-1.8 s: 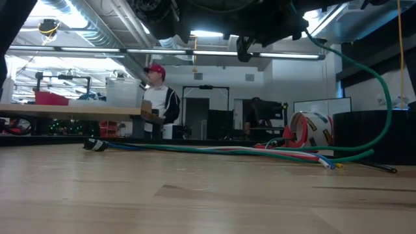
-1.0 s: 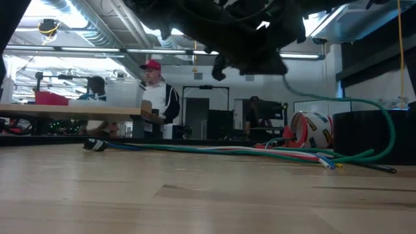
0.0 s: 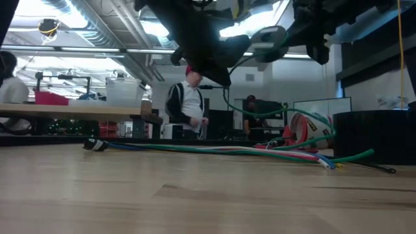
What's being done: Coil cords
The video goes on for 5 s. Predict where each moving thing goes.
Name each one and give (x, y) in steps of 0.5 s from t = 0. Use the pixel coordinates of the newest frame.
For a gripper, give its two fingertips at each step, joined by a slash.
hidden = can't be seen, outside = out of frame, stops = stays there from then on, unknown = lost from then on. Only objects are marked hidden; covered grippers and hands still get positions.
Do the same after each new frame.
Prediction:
green cord: (286, 112) (284, 118) (284, 121) (285, 123) (287, 125) (293, 119) (294, 117) (289, 122) (292, 117) (296, 112) (296, 108)
black cord spool with white labels: (269, 44) (274, 49) (283, 77) (275, 98) (268, 98) (259, 88) (250, 75) (244, 62) (245, 58) (246, 53) (242, 43)
robot's left gripper: (227, 85)/(227, 85) (231, 88)/(231, 88) (244, 79)/(244, 79) (245, 81)/(245, 81) (243, 88)/(243, 88) (273, 58)/(273, 58) (276, 55)/(276, 55) (256, 77)/(257, 76) (253, 81)/(255, 79) (246, 88)/(254, 83) (242, 85)/(251, 80)
robot's right gripper: (278, 45)/(278, 45) (284, 51)/(284, 51) (289, 81)/(289, 81) (281, 96)/(281, 96) (277, 95)/(277, 96) (271, 90)/(272, 90) (255, 70)/(255, 71) (256, 61)/(257, 61) (255, 53)/(256, 53) (256, 53)/(256, 53) (253, 46)/(253, 47)

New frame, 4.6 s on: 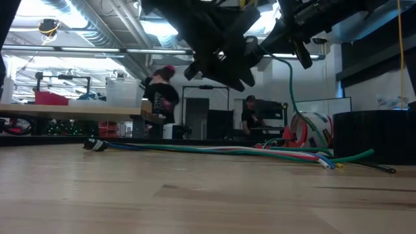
green cord: (296, 110) (295, 107) (292, 101) (292, 101) (292, 101) (292, 101) (286, 105) (276, 114) (269, 121) (269, 124) (272, 126)
black cord spool with white labels: (246, 52) (241, 41) hidden hidden hidden hidden hidden (255, 31) (275, 56) (285, 73) (290, 87)
robot's left gripper: (242, 90)/(251, 86) (240, 84)/(249, 79) (263, 77)/(272, 72) (271, 76)/(280, 72) (278, 68)/(287, 63) (278, 78)/(287, 75) (268, 91)/(268, 90) (253, 91)/(254, 91) (243, 104)/(243, 104) (249, 107)/(249, 107) (255, 109)/(255, 109)
robot's right gripper: (256, 53)/(256, 54) (252, 44)/(252, 45) (247, 25)/(247, 26) (245, 17)/(245, 18) (245, 13)/(245, 13) (245, 12)/(245, 13) (246, 19)/(246, 20) (267, 32)/(268, 33) (284, 57)/(284, 58) (297, 72)/(297, 72) (297, 88)/(297, 88)

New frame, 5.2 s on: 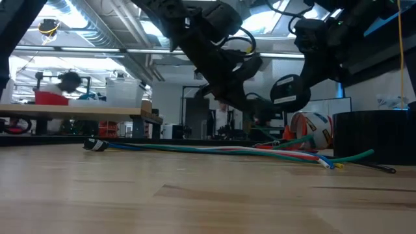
green cord: (273, 127) (278, 125) (281, 125) (277, 126) (282, 119) (287, 111) (288, 107) (289, 105) (284, 105) (276, 108) (276, 97)
black cord spool with white labels: (290, 93) (290, 93) (288, 92) (287, 100) (282, 98) (273, 90) (262, 91) (252, 82) (246, 60) (247, 52) (249, 50)
robot's left gripper: (246, 111)/(246, 111) (254, 99)/(254, 99) (255, 92)/(256, 92) (253, 95)/(253, 95) (238, 85)/(238, 85) (256, 69)/(256, 69) (263, 64)/(263, 63) (269, 58)/(269, 58) (253, 64)/(254, 64) (242, 70)/(242, 70) (228, 84)/(234, 83)
robot's right gripper: (297, 91)/(298, 91) (297, 91)/(297, 91) (296, 90)/(296, 91) (295, 98)/(296, 99) (293, 96)/(293, 96) (281, 87)/(282, 87) (273, 92)/(273, 92) (260, 83)/(260, 83) (258, 56)/(258, 56) (259, 49)/(260, 50) (260, 49)/(260, 49)

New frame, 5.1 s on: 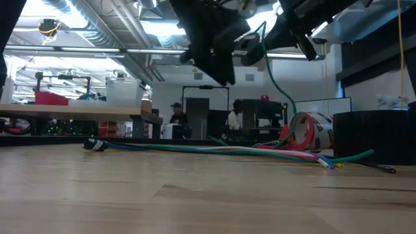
green cord: (276, 95) (285, 97) (294, 98) (297, 95) (293, 92) (290, 91) (289, 91) (288, 92) (275, 96) (252, 101) (244, 107)
black cord spool with white labels: (249, 49) (263, 52) (276, 54) (272, 51) (262, 47) (260, 46) hidden hidden hidden (261, 45) (269, 54)
robot's left gripper: (225, 86)/(231, 85) (210, 115)/(215, 115) (240, 100)/(244, 97) (246, 81)/(249, 77) (262, 77)/(265, 73) (275, 72)/(279, 68) (285, 83)/(289, 81) (291, 75)/(296, 73) (276, 97)/(276, 97) (254, 97)/(254, 97) (232, 103)/(232, 103)
robot's right gripper: (260, 49)/(260, 49) (267, 42)/(267, 43) (284, 48)/(284, 48) (282, 59)/(282, 60) (271, 56)/(271, 57) (263, 51)/(263, 52) (262, 49)/(262, 50) (262, 48)/(262, 49) (262, 47)/(262, 48) (269, 49)/(269, 50) (282, 61)/(282, 62)

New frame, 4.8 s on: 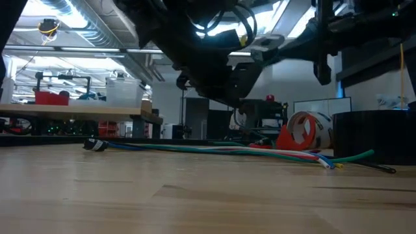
green cord: (243, 107) (246, 107) (249, 107) (252, 105) (248, 106) (254, 107) (266, 105) (272, 103) (276, 101) (267, 99) (258, 98)
black cord spool with white labels: (266, 50) (272, 60) (278, 70) (281, 71) (279, 68) (279, 79) (275, 88) (263, 80) (253, 73) (249, 65) (245, 58)
robot's left gripper: (237, 105)/(237, 105) (227, 100)/(227, 100) (240, 89)/(240, 89) (240, 71)/(240, 71) (229, 86)/(229, 86) (241, 75)/(241, 75) (247, 67)/(247, 67) (259, 48)/(259, 48) (268, 53)/(268, 53) (270, 51)/(270, 51) (249, 76)/(249, 76)
robot's right gripper: (278, 55)/(278, 55) (286, 70)/(286, 71) (290, 78)/(290, 78) (290, 76)/(290, 76) (288, 70)/(288, 70) (289, 81)/(289, 81) (285, 91)/(285, 91) (274, 85)/(274, 85) (261, 76)/(261, 76) (250, 72)/(250, 72) (251, 62)/(251, 62)

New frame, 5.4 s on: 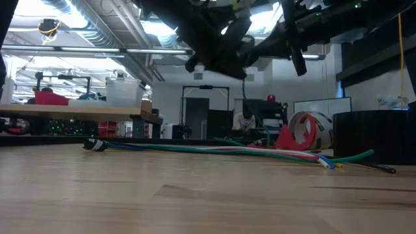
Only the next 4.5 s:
green cord: (250, 98) (245, 89) stops
black cord spool with white labels: (242, 52) (249, 46) (255, 46) (257, 45) stops
robot's left gripper: (242, 80)/(243, 80) (223, 103)/(230, 101) (218, 101)/(224, 100) (234, 100)/(239, 100) (233, 98)/(236, 99) (239, 91)/(243, 92) (234, 102)/(234, 102) (219, 116)/(219, 116) (199, 142)/(205, 143) (214, 137)/(222, 137)
robot's right gripper: (253, 52)/(253, 52) (258, 51)/(258, 51) (266, 47)/(266, 47) stops

